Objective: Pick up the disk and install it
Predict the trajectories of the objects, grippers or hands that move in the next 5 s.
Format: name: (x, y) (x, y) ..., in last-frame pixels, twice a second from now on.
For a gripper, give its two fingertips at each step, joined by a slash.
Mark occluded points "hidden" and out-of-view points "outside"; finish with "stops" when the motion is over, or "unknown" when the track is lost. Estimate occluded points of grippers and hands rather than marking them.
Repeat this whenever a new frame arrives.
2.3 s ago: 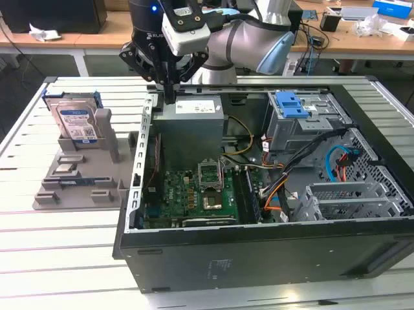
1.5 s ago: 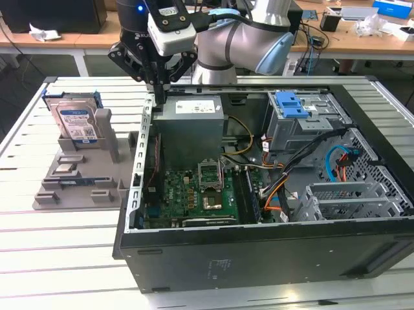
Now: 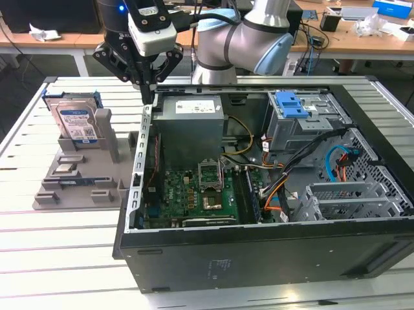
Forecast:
black two-finger gripper: (146, 103)/(151, 103) (144, 103)/(148, 103) (142, 103)/(146, 103) (139, 103)/(143, 103) (135, 103)/(139, 103) (131, 104)/(135, 103) (126, 104)/(131, 103) (121, 104)/(126, 103) (116, 104)/(121, 103) (111, 104)/(116, 103) (106, 104)/(111, 103)

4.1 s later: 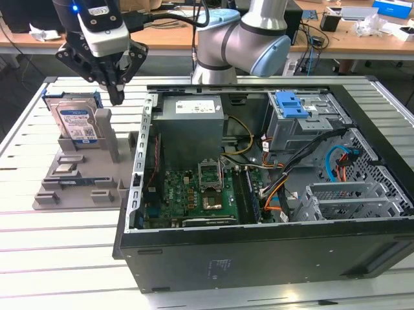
black two-finger gripper: (115, 104)/(120, 103) (110, 104)/(115, 103) (105, 104)/(109, 103) (98, 104)/(102, 103) (91, 104)/(96, 103) (84, 103)/(89, 103) (77, 103)/(82, 103) (69, 103)/(74, 102) (61, 102)/(66, 101) (53, 102)/(58, 101) (50, 101)/(54, 100)

